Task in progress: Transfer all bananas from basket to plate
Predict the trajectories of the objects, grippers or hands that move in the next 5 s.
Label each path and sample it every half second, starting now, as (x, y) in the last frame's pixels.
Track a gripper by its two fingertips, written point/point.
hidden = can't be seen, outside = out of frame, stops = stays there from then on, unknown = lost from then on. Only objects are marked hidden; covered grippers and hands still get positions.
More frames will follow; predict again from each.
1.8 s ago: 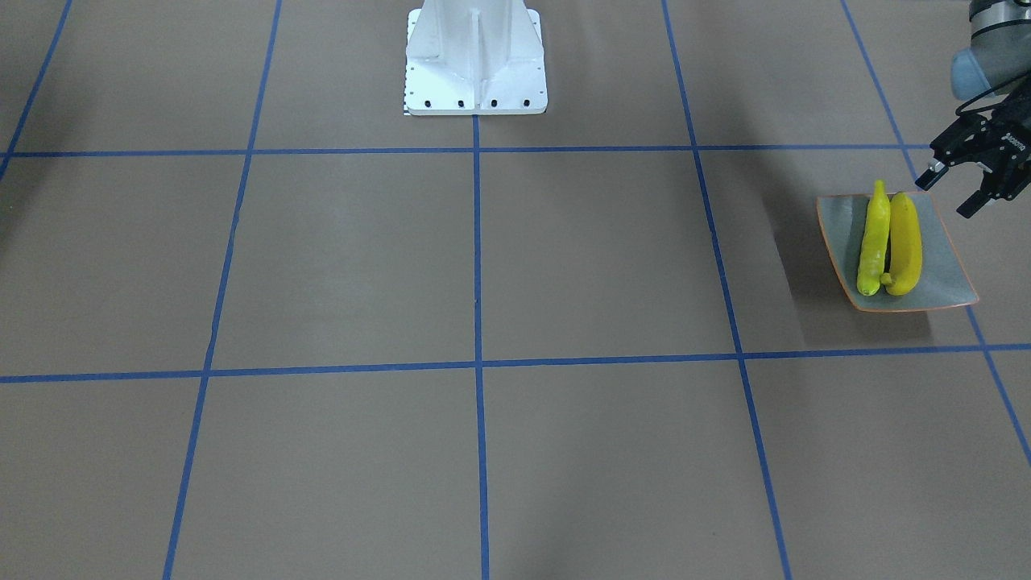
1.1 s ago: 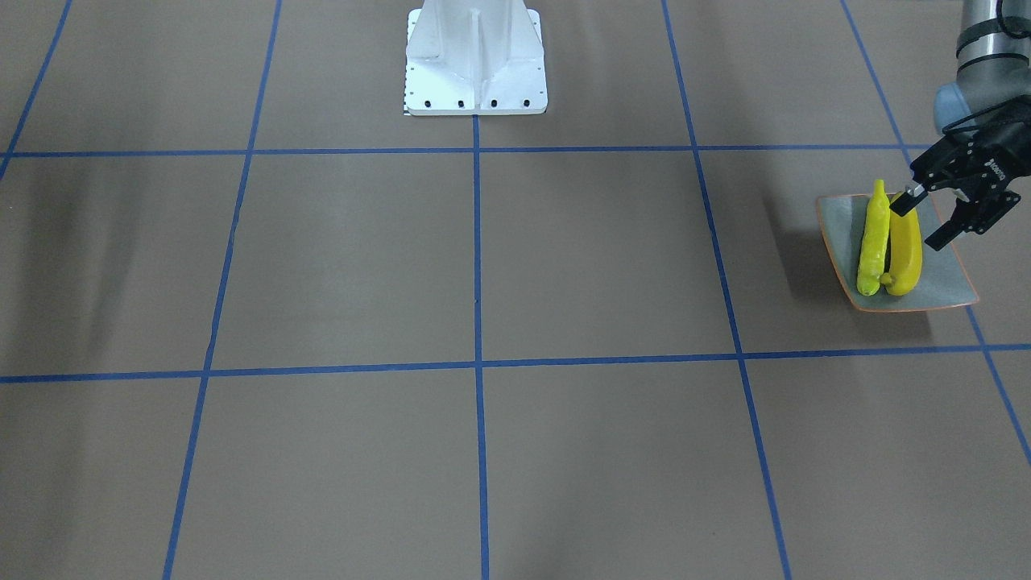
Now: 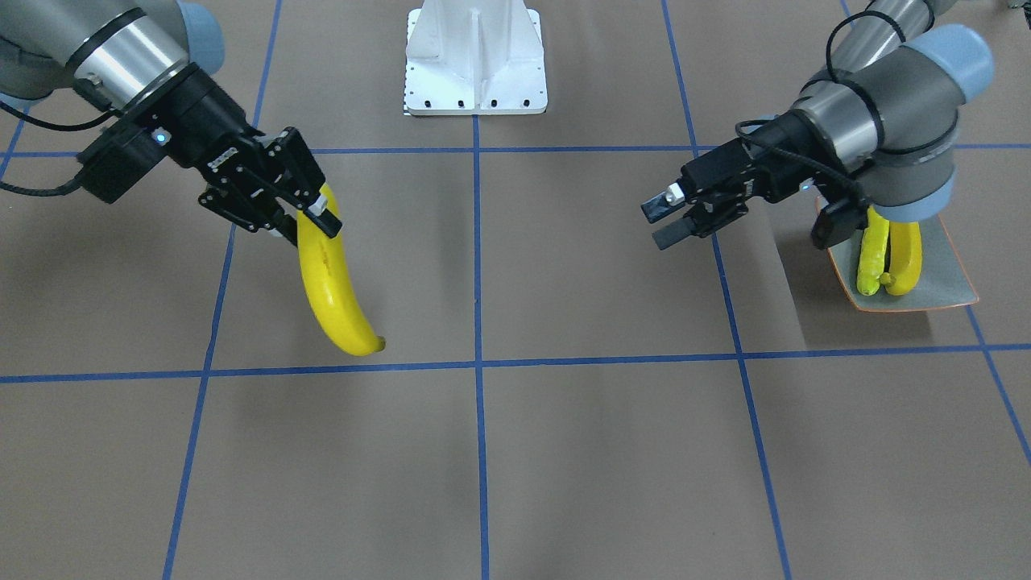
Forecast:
yellow banana: (330, 277) (423, 227) (453, 216) (476, 210) (480, 209) (483, 208) (490, 203) (497, 195) (509, 195) (546, 210) (616, 223)
robot's left gripper: (654, 242)/(644, 215) (566, 228)/(561, 215) (524, 208)/(520, 201) (519, 205)/(514, 198) (517, 213)/(510, 209) (511, 214)/(502, 212) (510, 215)/(500, 213) (504, 216)/(496, 215) (498, 216)/(493, 215) (515, 224)/(511, 223) (623, 250)/(617, 249)
robot's right gripper: (338, 233)/(314, 247) (435, 174)/(411, 192) (486, 144)/(463, 165) (481, 158)/(457, 178) (474, 175)/(446, 194) (479, 171)/(452, 190) (495, 162)/(468, 182) (498, 153)/(471, 175) (502, 148)/(469, 174) (491, 146)/(429, 191) (320, 231)/(250, 264)

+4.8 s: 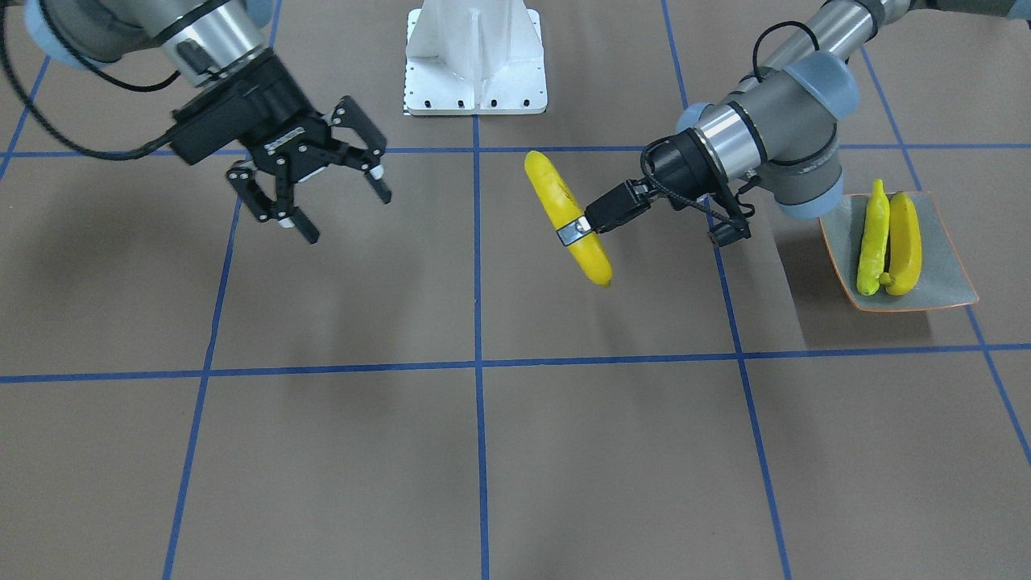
yellow banana: (569, 219) (693, 230) (817, 240) (941, 251) (956, 257) (966, 262) (922, 246) stops
robot's left gripper: (565, 240)/(559, 238) (749, 256)/(742, 252) (886, 247)/(874, 241) (933, 260)/(915, 255) (961, 268)/(939, 262) (969, 262)/(944, 257) (990, 270)/(943, 262) (979, 264)/(926, 249) (977, 261)/(923, 244) stops
robot's right gripper: (397, 200)/(330, 237) (215, 266)/(139, 296) (63, 272)/outside (7, 265)/outside (3, 265)/outside (3, 265)/outside (3, 265)/outside outside outside outside outside

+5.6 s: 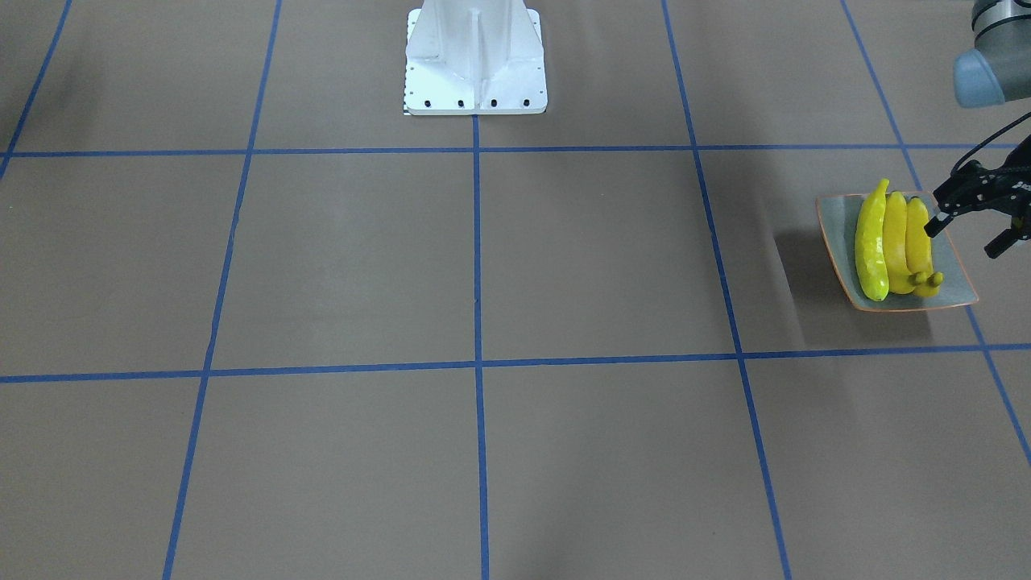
curved yellow banana: hidden hidden hidden hidden hidden hidden hidden hidden (84, 345) (226, 309) (303, 276)
robot's left gripper: (986, 255)/(929, 235) (990, 253)/(932, 233) (994, 253)/(936, 232) (994, 251)/(936, 231) (988, 256)/(930, 235) (936, 278)/(879, 249) (826, 266)/(775, 232) (763, 248)/(713, 211) (691, 214)/(642, 173) (615, 176)/(566, 128) (561, 147)/(513, 92)
robot's right gripper: outside outside outside outside outside outside outside outside (101, 334)/(82, 333) (240, 297)/(221, 298) (360, 252)/(341, 254)

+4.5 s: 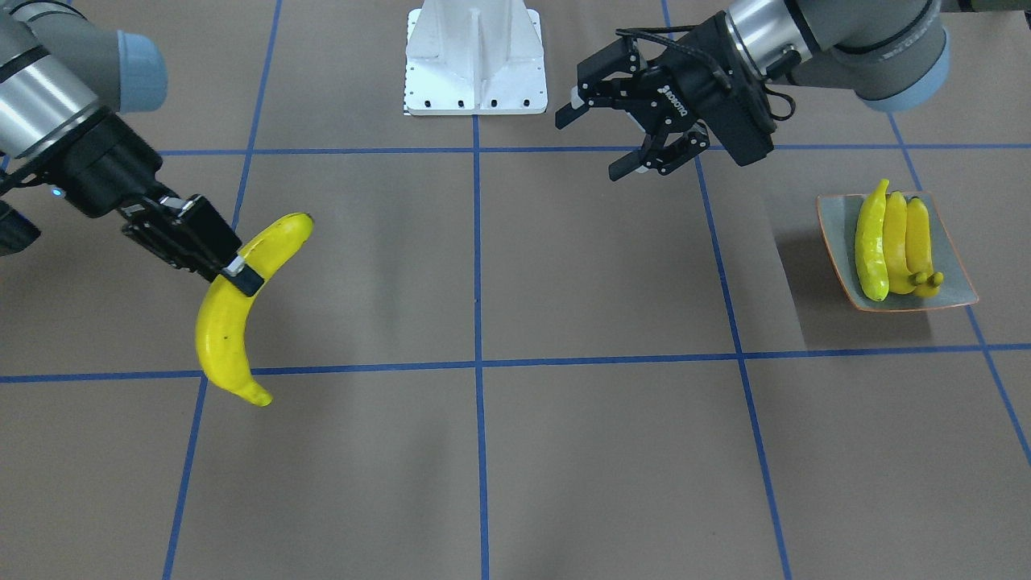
curved yellow banana: (237, 306) (308, 274) (380, 241) (431, 208) (462, 175) (480, 158) (489, 154) (503, 153) (563, 168) (708, 211) (778, 224)
robot's left gripper: (611, 173)/(561, 125) (558, 144)/(510, 90) (542, 134)/(495, 79) (538, 129)/(491, 73) (529, 124)/(482, 67) (526, 125)/(480, 69) (511, 121)/(481, 85) (507, 119)/(487, 96) (545, 132)/(527, 112) (691, 187)/(674, 173) (782, 211)/(764, 201)
robot's right gripper: (250, 294)/(232, 294) (367, 249)/(347, 251) (433, 209)/(413, 214) (457, 180)/(437, 186) (488, 153)/(468, 161) (500, 139)/(480, 148) (513, 125)/(493, 135) (516, 120)/(490, 136) (461, 145)/(409, 175) (299, 247)/(240, 252) (126, 270)/(54, 276)

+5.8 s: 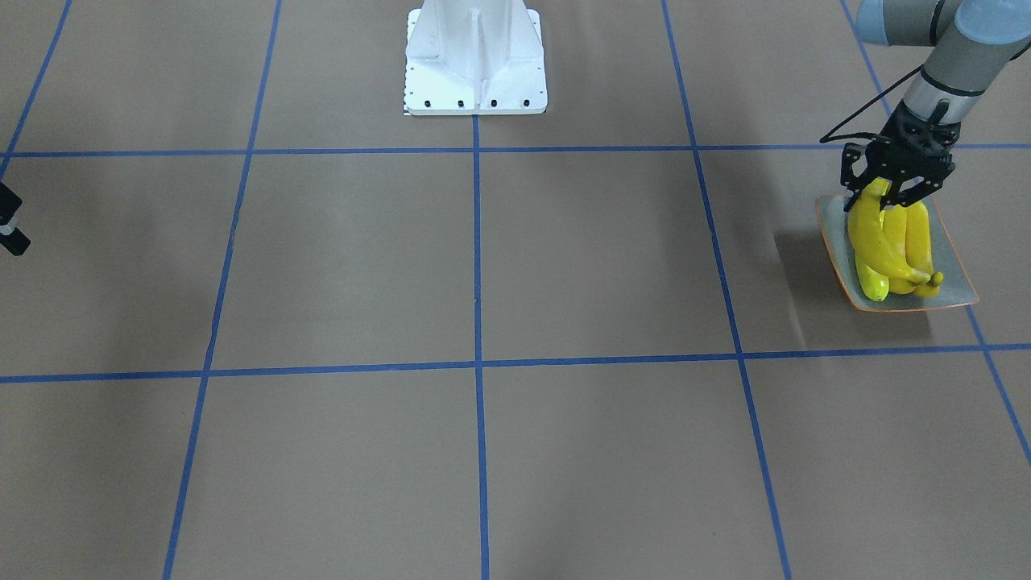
robot's left gripper: (868, 219)/(847, 211) (888, 221)/(839, 202) (930, 214)/(869, 193) outside/(995, 176) outside outside outside outside outside outside outside
robot's right gripper: (19, 252)/outside (16, 252)/outside outside outside outside outside outside outside outside stops

